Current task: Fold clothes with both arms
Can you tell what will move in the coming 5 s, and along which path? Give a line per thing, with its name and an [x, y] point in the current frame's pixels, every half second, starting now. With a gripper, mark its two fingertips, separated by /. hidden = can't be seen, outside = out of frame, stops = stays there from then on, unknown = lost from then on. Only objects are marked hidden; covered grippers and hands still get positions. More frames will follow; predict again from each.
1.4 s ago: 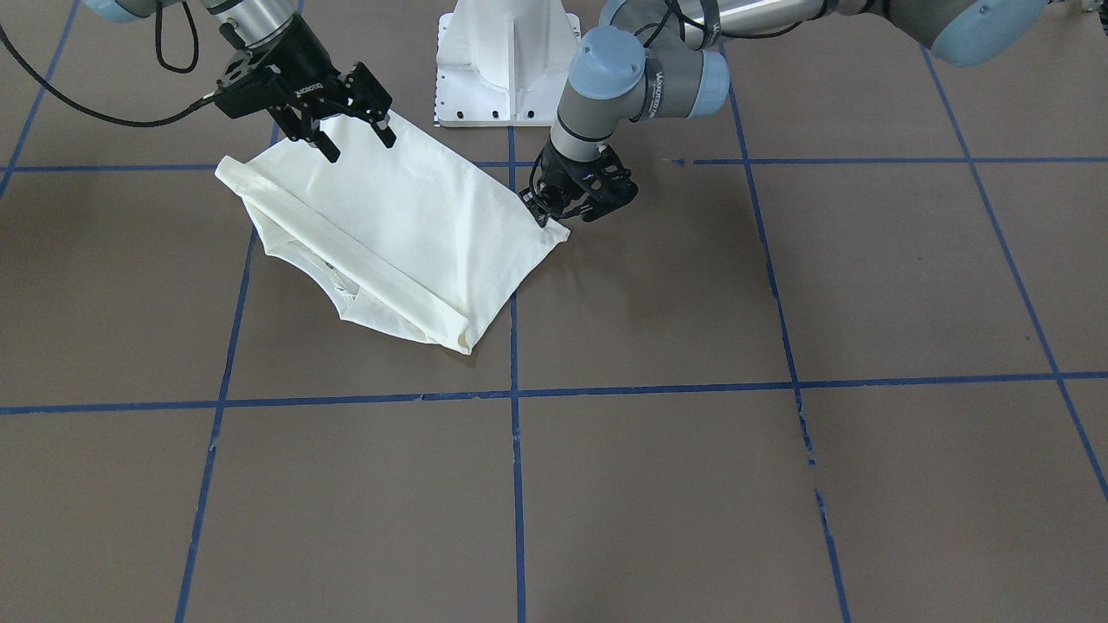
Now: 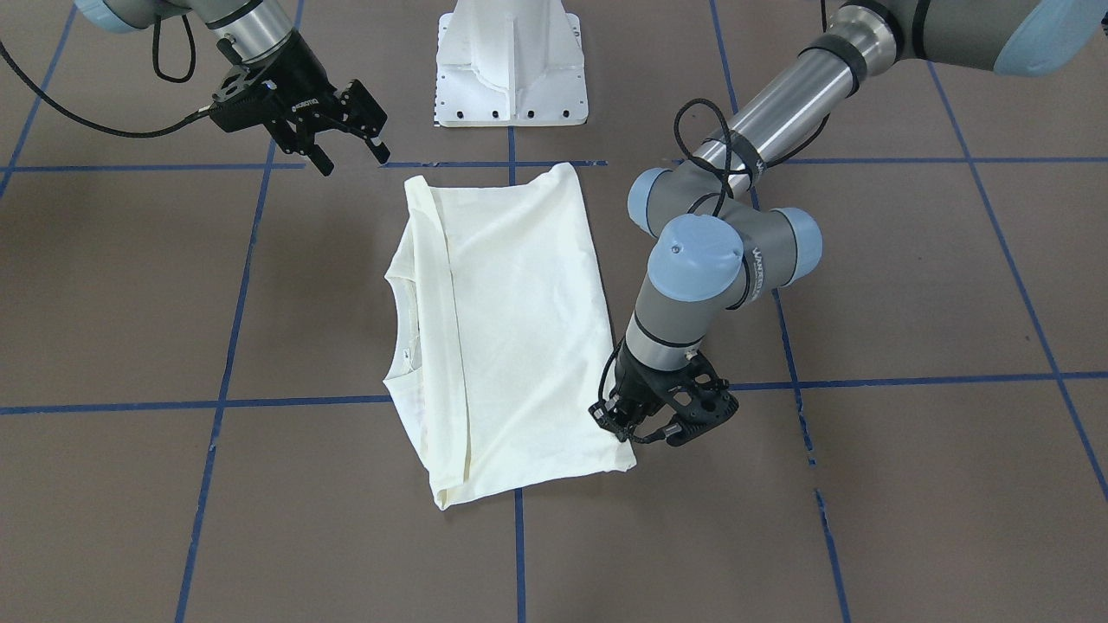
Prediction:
robot's left gripper: [621, 436]/[620, 436] [611, 475]/[608, 475] [667, 461]/[610, 475] [703, 366]/[635, 375] [706, 300]/[638, 301] [703, 296]/[635, 297] [699, 296]/[632, 298] [693, 295]/[627, 295] [691, 292]/[624, 293] [691, 293]/[625, 294] [677, 282]/[614, 286]
robot's right gripper: [385, 162]/[334, 174] [387, 179]/[335, 189] [413, 204]/[357, 206] [450, 216]/[391, 215] [471, 217]/[415, 215] [461, 214]/[406, 211] [440, 221]/[384, 217] [391, 228]/[332, 223] [389, 238]/[326, 236] [420, 304]/[355, 304] [435, 290]/[369, 293]

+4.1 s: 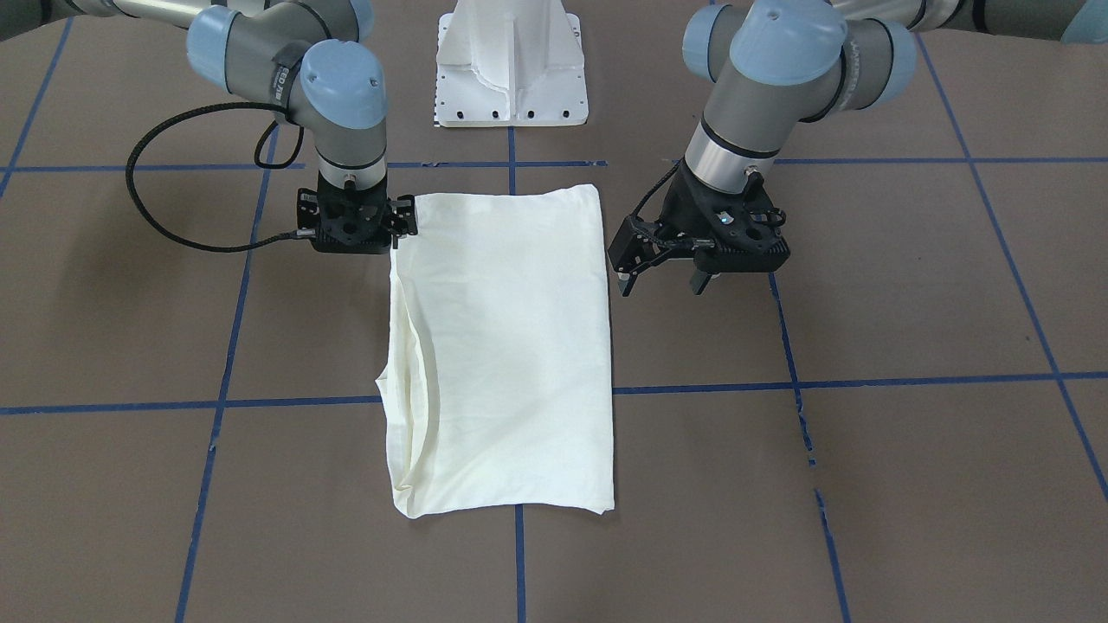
robot's left gripper: [691, 292]/[624, 293] [692, 294]/[625, 294] [666, 272]/[606, 278] [603, 217]/[559, 236] [600, 198]/[560, 218] [604, 199]/[567, 218] [588, 206]/[577, 212] [569, 190]/[568, 190] [565, 181]/[564, 182] stops
robot's right gripper: [395, 248]/[332, 246] [422, 311]/[356, 311] [433, 278]/[367, 283] [421, 235]/[356, 238] [426, 226]/[361, 229] [429, 225]/[363, 228] [428, 225]/[362, 228] [438, 217]/[373, 217] [480, 194]/[426, 182] [469, 198]/[423, 177] [449, 200]/[405, 177]

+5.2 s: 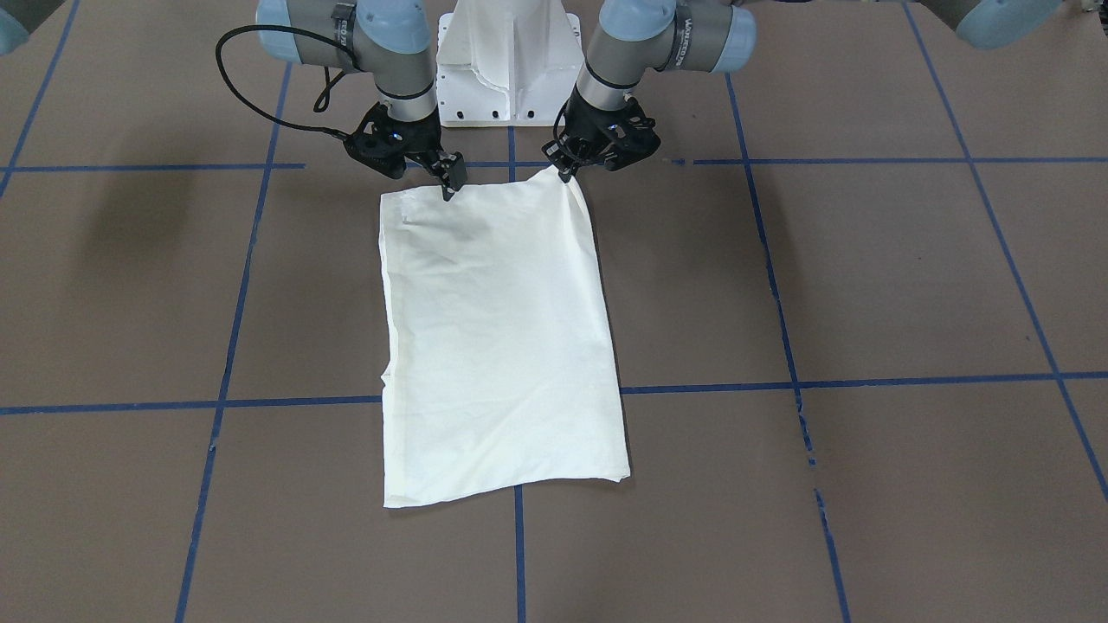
white T-shirt: [499, 341] [499, 341] [499, 341] [499, 341] [499, 339] [500, 338] [506, 321] [514, 297] [522, 294] [527, 325] [533, 356]
robot's left gripper: [563, 182]/[563, 182] [562, 181]/[561, 181] [563, 181]/[562, 182] [560, 180]/[560, 180] [562, 179]/[562, 180] [562, 179]/[561, 179] [557, 137]/[557, 137] [556, 114]/[555, 114] [587, 185]/[586, 186] [616, 301]/[615, 301] [634, 365]/[633, 366]
robot's right gripper: [448, 198]/[404, 175] [445, 202]/[401, 179] [444, 205]/[400, 182] [442, 206]/[401, 184] [428, 198]/[423, 195] [433, 195]/[432, 194] [432, 164]/[431, 163] [437, 152]/[436, 151] [440, 233]/[438, 233] [466, 364]/[465, 364] [463, 408]/[460, 407]

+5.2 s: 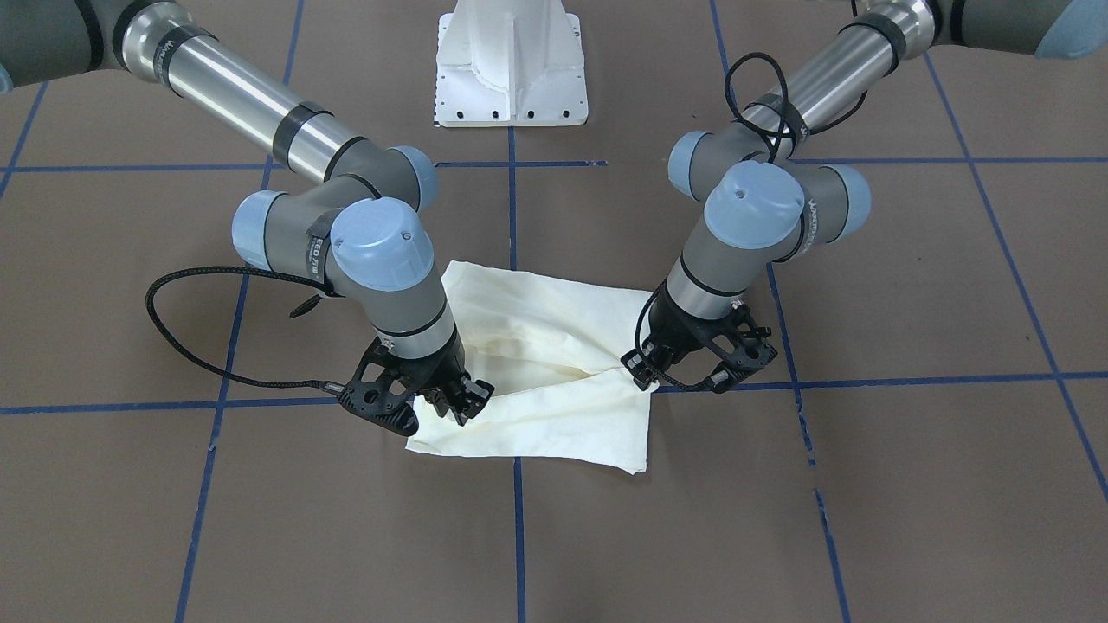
white T-shirt: [535, 369] [536, 369] [536, 369] [537, 369] [537, 369] [537, 369] [537, 371] [537, 374] [531, 380] [524, 386] [516, 392]
robot's left gripper: [642, 387]/[640, 388] [691, 424]/[650, 449] [727, 401]/[677, 426] [730, 392]/[679, 414] [731, 391]/[679, 414] [730, 391]/[679, 414] [731, 392]/[680, 414] [729, 391]/[677, 414] [728, 391]/[676, 413] [727, 391]/[676, 413] [753, 373]/[699, 386]
robot's right gripper: [462, 419]/[448, 414] [460, 442]/[402, 424] [472, 406]/[408, 393] [500, 353]/[438, 345] [501, 345]/[452, 339] [483, 349]/[460, 346] [479, 348]/[469, 346] [476, 363]/[474, 363] [426, 405]/[425, 405] [424, 418]/[399, 412] [377, 444]/[309, 432]

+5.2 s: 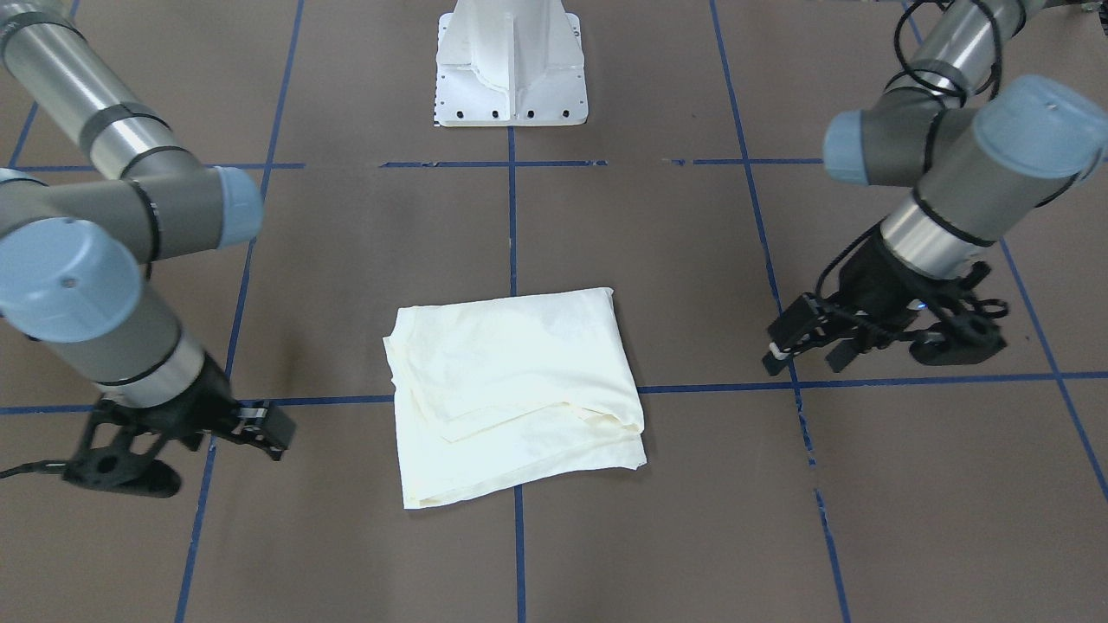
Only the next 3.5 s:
robot's left gripper: [835, 369]/[776, 371] outside/[1073, 341] outside outside outside outside stops
robot's right gripper: [275, 452]/[199, 444] outside outside outside outside outside outside outside

